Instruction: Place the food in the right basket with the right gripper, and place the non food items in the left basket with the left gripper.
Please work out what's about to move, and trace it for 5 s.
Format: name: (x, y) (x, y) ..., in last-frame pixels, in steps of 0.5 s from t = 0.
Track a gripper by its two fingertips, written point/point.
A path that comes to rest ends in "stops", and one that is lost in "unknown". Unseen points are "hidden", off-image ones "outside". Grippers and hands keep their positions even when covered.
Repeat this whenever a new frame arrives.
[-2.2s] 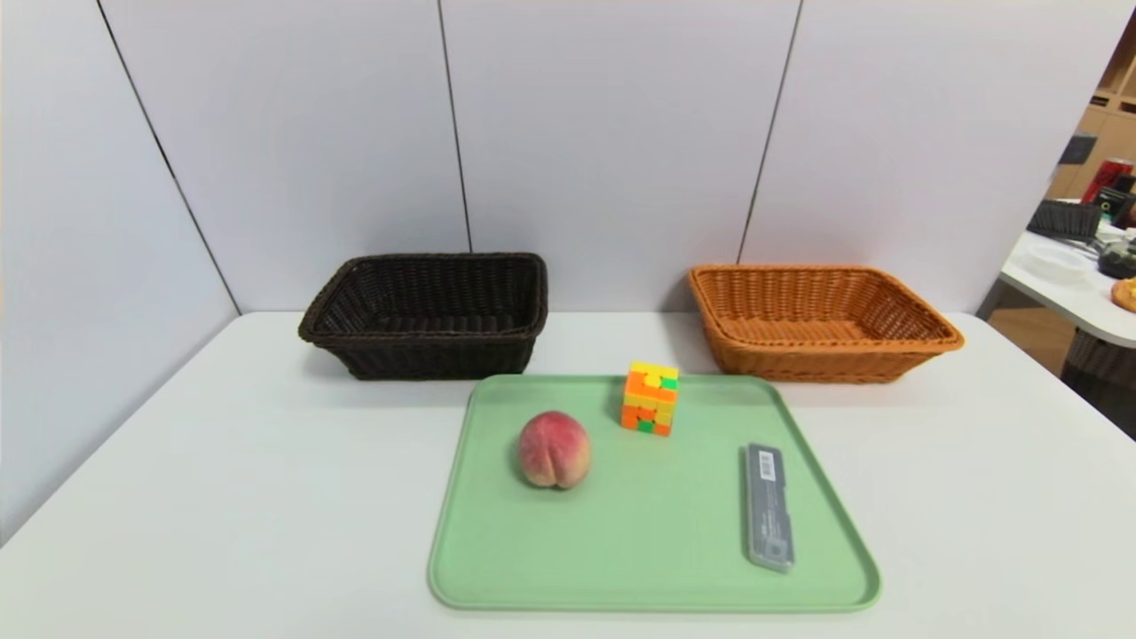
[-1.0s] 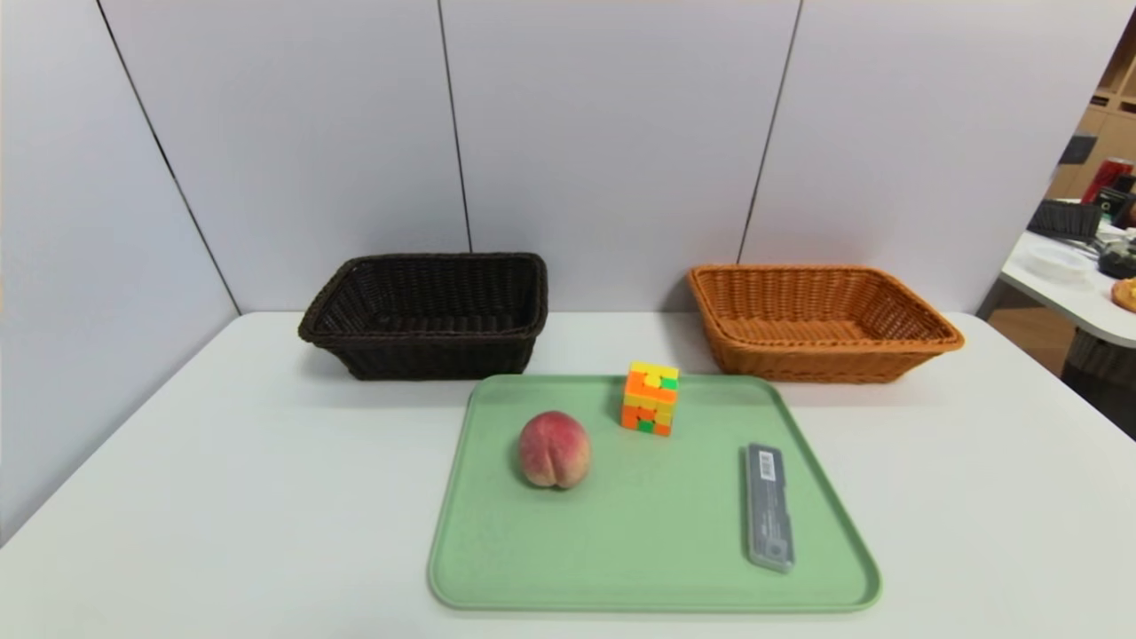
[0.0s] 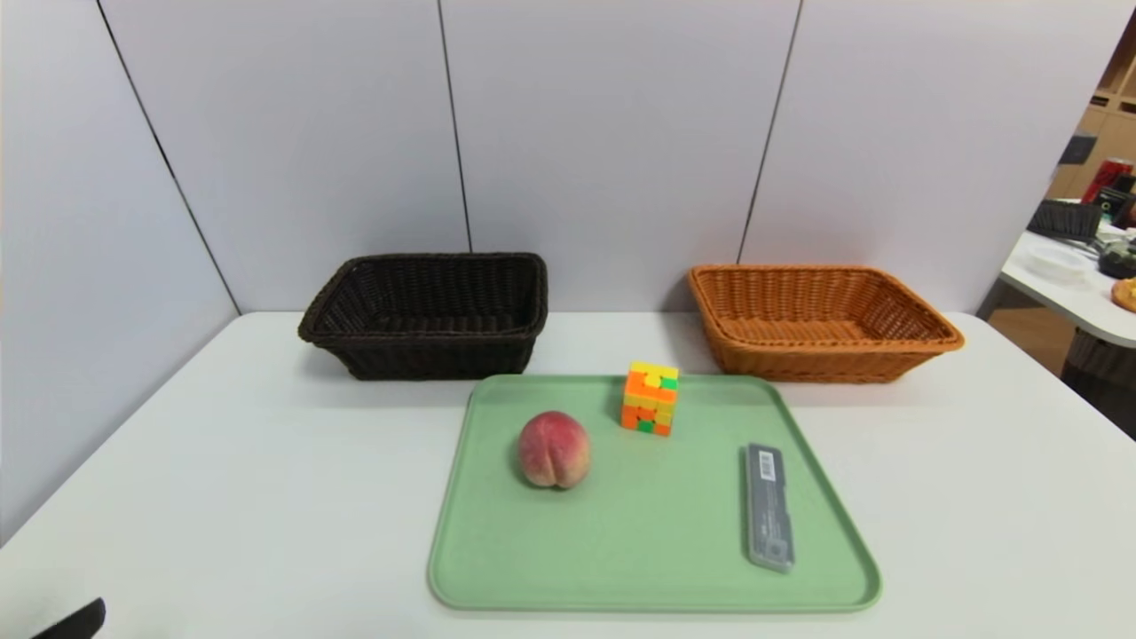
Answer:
robot's left gripper: outside/(95, 591) (57, 457)/(165, 465) (166, 401)/(259, 402) (266, 403)/(351, 413) (329, 409)/(413, 420) (417, 399)/(503, 410) (446, 396)/(533, 409) (482, 377)/(570, 390) (575, 373)/(670, 395) (632, 373)/(725, 392) (630, 378)/(715, 402)
robot's right gripper: outside (1091, 529)/outside (1000, 445)/(1084, 436) (967, 437)/(1050, 432) (958, 442)/(1038, 437) (949, 450)/(1027, 441) (941, 448)/(1016, 434) (930, 446)/(1006, 432) (927, 452)/(1003, 440) (931, 457)/(1008, 445) (931, 484)/(1008, 471)

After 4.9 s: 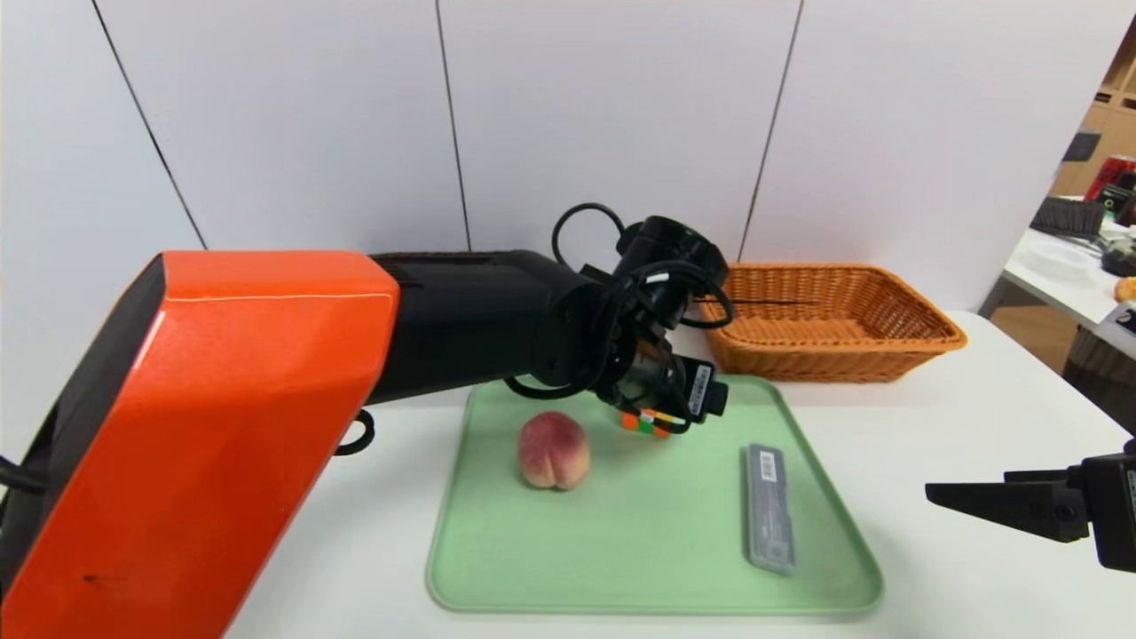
colorful puzzle cube: (650, 399) (650, 400) (651, 401) (650, 400) (643, 388) (619, 339) (557, 266) (480, 252) (454, 289) (454, 317) (454, 319)
robot's left gripper: (630, 377)/(715, 400) (611, 368)/(692, 391) (613, 377)/(690, 401) (623, 382)/(680, 400) (630, 381)/(673, 395) (592, 320)/(635, 329) (535, 250)/(580, 252) (448, 241)/(488, 239) (438, 286)/(475, 285) (436, 310)/(471, 309) (436, 308)/(471, 307)

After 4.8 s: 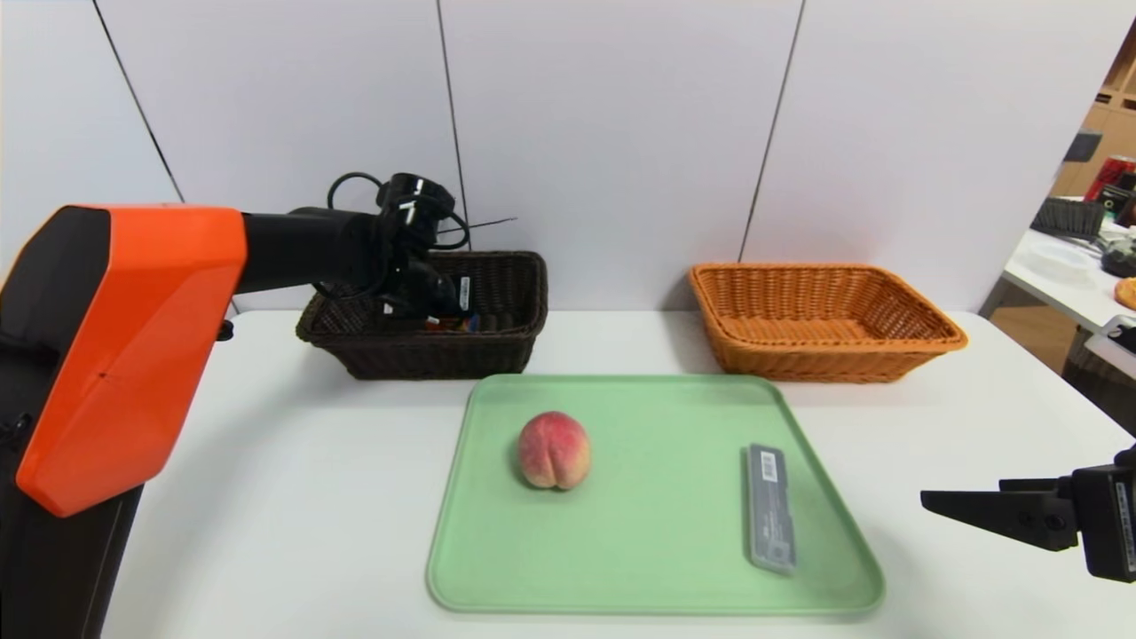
robot's left gripper: (436, 309)/(471, 307) (435, 307)/(473, 305) (423, 296)/(479, 293) (392, 257)/(464, 253) (369, 309)/(454, 309) (356, 384)/(443, 400) (345, 405)/(435, 429) (339, 412)/(429, 436) (287, 406)/(378, 427) (279, 400)/(371, 419) (279, 397)/(370, 416)
robot's right gripper: (925, 492)/(1001, 478) (925, 492)/(1002, 479) (926, 492)/(1002, 478) (925, 491)/(999, 474) (896, 481)/(964, 455) (806, 464)/(866, 425) (694, 456)/(753, 404) (601, 432)/(664, 385) (551, 449)/(616, 399) (522, 456)/(587, 406) (518, 475)/(581, 425)

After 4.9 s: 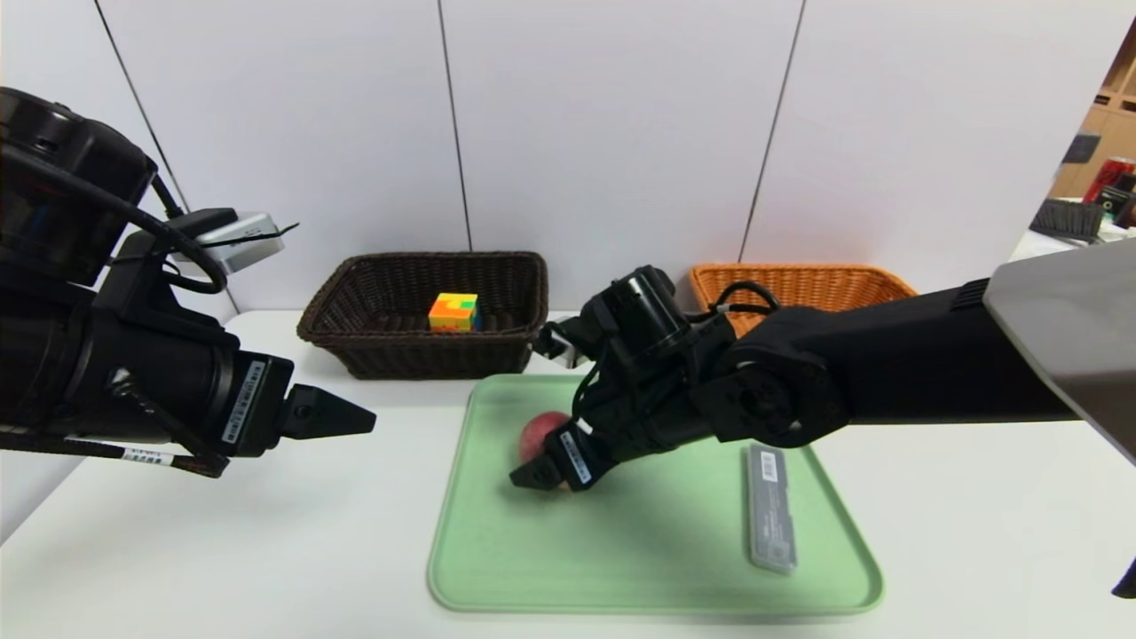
pink peach: (554, 449) (554, 449) (550, 451) (630, 380) (709, 310) (787, 257) (845, 274) (844, 296) (828, 315) stops
robot's left gripper: (278, 397)/(369, 415) (280, 398)/(372, 417) (281, 398)/(372, 416) (280, 392)/(371, 409) (296, 376)/(386, 392) (303, 372)/(392, 388) (309, 377)/(396, 394) (310, 383)/(398, 400) (310, 388)/(397, 406) (311, 385)/(398, 402) (308, 380)/(396, 397)
robot's right gripper: (516, 471)/(580, 421) (520, 476)/(580, 427) (527, 468)/(569, 434) (552, 402)/(595, 375) (663, 288)/(708, 275) (771, 260)/(816, 254) (825, 281)/(869, 274) (821, 299)/(864, 293) (805, 316)/(851, 309) (798, 314)/(853, 305) (814, 272)/(879, 262)

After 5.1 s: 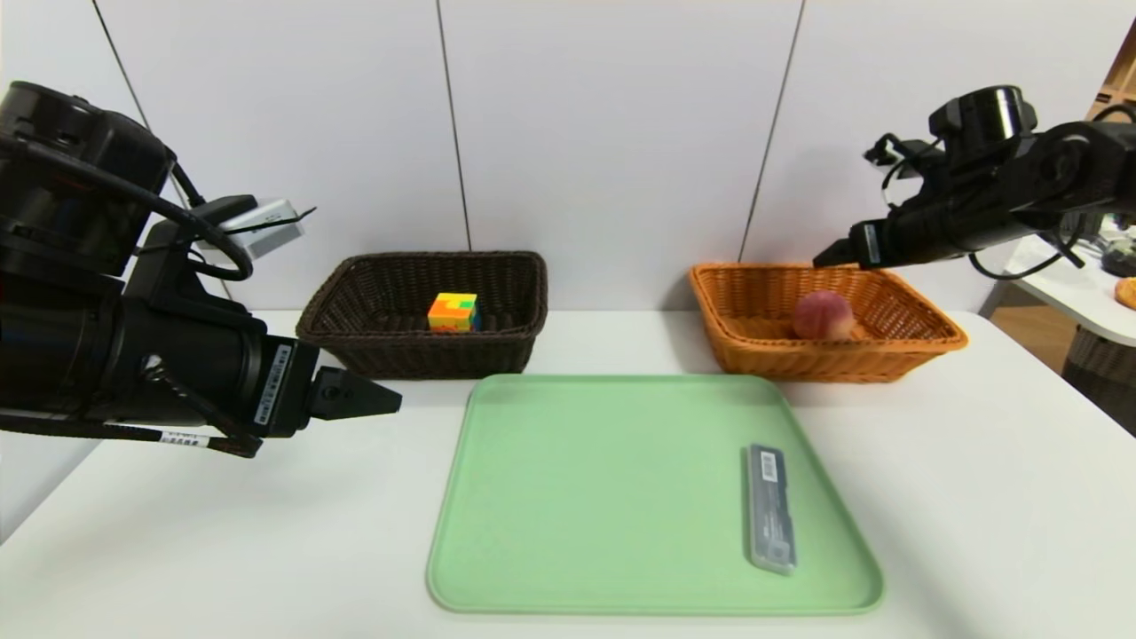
gray plastic case: (769, 506) (769, 506) (769, 506) (769, 506) (769, 506) (769, 506) (769, 506) (768, 506) (765, 506) (761, 506) (748, 467)
robot's left gripper: (307, 380)/(395, 396) (304, 382)/(393, 398) (310, 386)/(397, 401) (315, 389)/(402, 405) (325, 384)/(411, 399) (329, 391)/(414, 406) (330, 393)/(415, 408) (328, 400)/(414, 416) (326, 400)/(411, 417) (324, 399)/(410, 415) (317, 394)/(404, 410)
robot's right gripper: (823, 260)/(891, 250) (858, 237)/(942, 231) (841, 304)/(932, 298) (809, 405)/(908, 388) (767, 453)/(873, 435) (723, 476)/(830, 468) (704, 478)/(808, 487) (702, 489)/(802, 499) (707, 493)/(797, 502) (737, 500)/(767, 503) (734, 485)/(764, 488)

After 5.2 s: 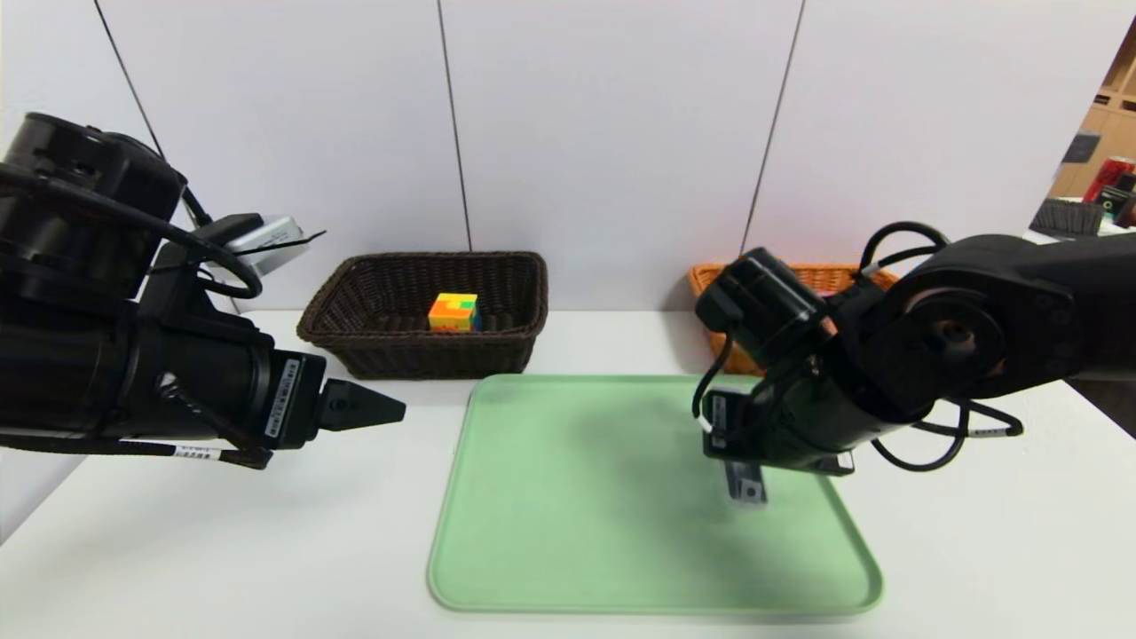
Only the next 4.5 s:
gray plastic case: (740, 444) (692, 329) (628, 272) (570, 254) (527, 242) (504, 245) (497, 250) (495, 262) (495, 269) (495, 272)
robot's left gripper: (312, 390)/(399, 405) (299, 383)/(388, 397) (292, 396)/(381, 412) (292, 410)/(380, 428) (294, 422)/(382, 442) (303, 424)/(389, 444) (312, 425)/(397, 445) (321, 430)/(404, 450) (331, 432)/(413, 451) (334, 429)/(416, 448)
robot's right gripper: (720, 441)/(749, 445) (681, 321)/(707, 325) (612, 272)/(635, 276) (561, 252)/(584, 254) (512, 246)/(535, 246) (496, 248)/(518, 245) (490, 254)/(511, 250) (490, 265)/(511, 259) (489, 276)/(509, 269) (488, 277)/(508, 270)

